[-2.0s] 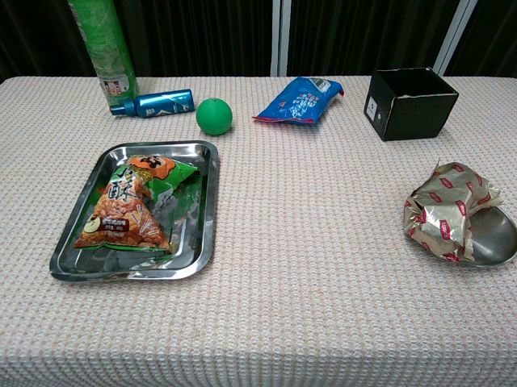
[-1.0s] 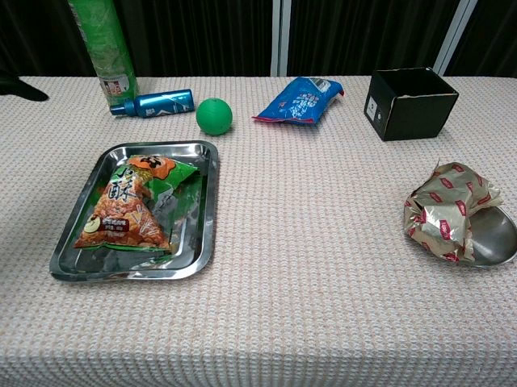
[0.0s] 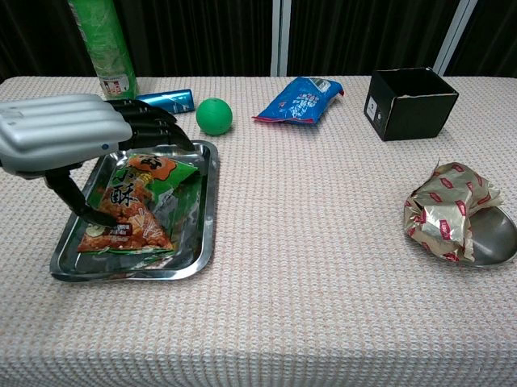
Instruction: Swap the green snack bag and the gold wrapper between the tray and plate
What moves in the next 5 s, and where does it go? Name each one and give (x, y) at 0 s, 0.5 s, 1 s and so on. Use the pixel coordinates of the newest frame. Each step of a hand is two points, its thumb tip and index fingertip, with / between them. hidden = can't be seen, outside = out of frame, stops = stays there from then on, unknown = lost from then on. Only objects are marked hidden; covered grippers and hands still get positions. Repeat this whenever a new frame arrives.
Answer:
green snack bag: (132, 204) (129, 211) (131, 215) (133, 214) (125, 202) (129, 184) (222, 131) (271, 134) (285, 153) stops
left robot hand: (115, 223)/(193, 149) (114, 239)/(191, 176) (118, 245)/(188, 178) (130, 242)/(178, 193) (133, 227)/(149, 193) (145, 209)/(155, 175) (240, 151)/(250, 118) (289, 145)/(303, 109) (274, 137)/(316, 75) (147, 120)/(184, 47) (23, 98)/(36, 28)

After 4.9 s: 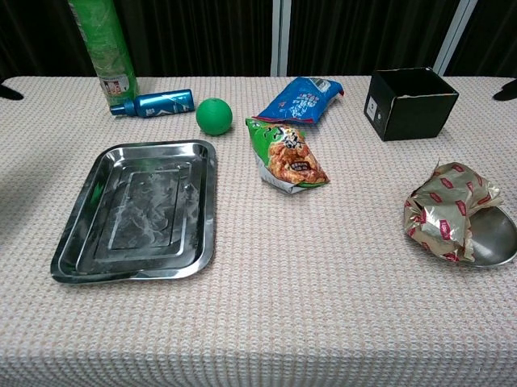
green snack bag: (285, 156) (285, 156) (285, 156) (285, 156) (285, 156) (285, 156) (284, 156) (284, 156) (287, 157) (306, 143) (375, 132)
gold wrapper with red logos: (448, 210) (443, 211) (438, 206) (380, 176) (304, 216) (288, 227) (288, 227) (288, 227) (291, 229) (294, 229) (295, 227)
round steel plate: (462, 227) (459, 227) (465, 240) (468, 244) stops
right robot hand: (515, 161)/(494, 98) (473, 213)/(420, 155) (451, 222)/(404, 182) (394, 191)/(350, 154) (323, 214)/(248, 134) (333, 165)/(268, 79) (335, 142)/(276, 78) (319, 157)/(252, 114) (309, 167)/(256, 143) (321, 151)/(284, 130) (394, 139)/(352, 109)

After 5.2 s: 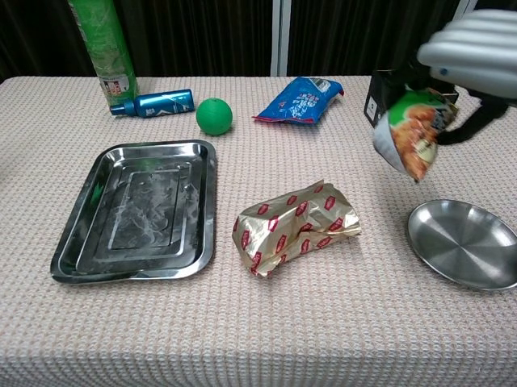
green snack bag: (414, 131) (448, 225) (474, 231) (478, 240) stops
gold wrapper with red logos: (295, 227) (295, 227) (295, 227) (295, 227) (295, 227) (295, 227) (295, 227) (293, 227) (268, 208) (174, 169) (127, 191)
left robot hand: outside outside outside outside (59, 213)/(105, 96) (220, 251)/(277, 141) (290, 256)/(336, 160) (297, 258)/(329, 177) (285, 218)/(299, 172) (187, 173)/(200, 108) (128, 190)/(149, 96)
right robot hand: (437, 139)/(389, 105) (475, 228)/(418, 193) (498, 234)/(443, 202) (515, 202)/(418, 153) outside outside outside outside outside outside outside

